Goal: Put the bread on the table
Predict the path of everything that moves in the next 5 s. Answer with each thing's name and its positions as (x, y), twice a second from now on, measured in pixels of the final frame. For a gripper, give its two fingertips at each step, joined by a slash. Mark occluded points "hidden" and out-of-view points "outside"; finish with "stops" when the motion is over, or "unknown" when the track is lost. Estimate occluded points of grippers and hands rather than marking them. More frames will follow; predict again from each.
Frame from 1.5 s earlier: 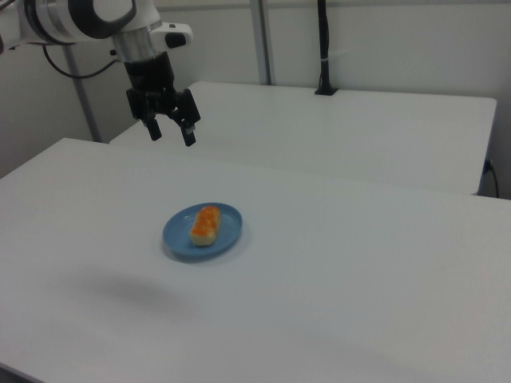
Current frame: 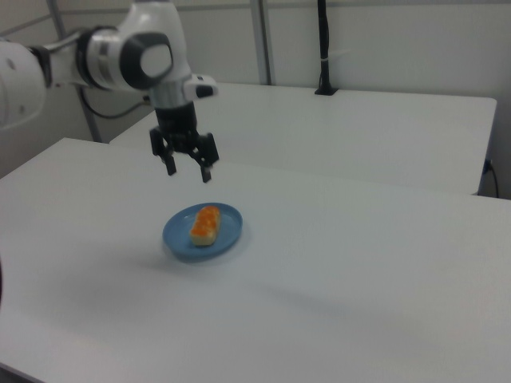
orange-topped bread: (205, 226) (205, 226) (205, 226) (204, 227) (222, 213) (241, 210) (262, 227) (283, 243) (291, 250) stops
gripper: (206, 180)/(174, 174) (212, 211)/(182, 206) (219, 223)/(189, 219) (216, 232)/(198, 230) (216, 220)/(204, 218) (264, 215)/(251, 214) (302, 246)/(286, 244) (311, 248)/(278, 244) (279, 187)/(245, 184) (199, 146)/(166, 142) (189, 142)/(156, 136)

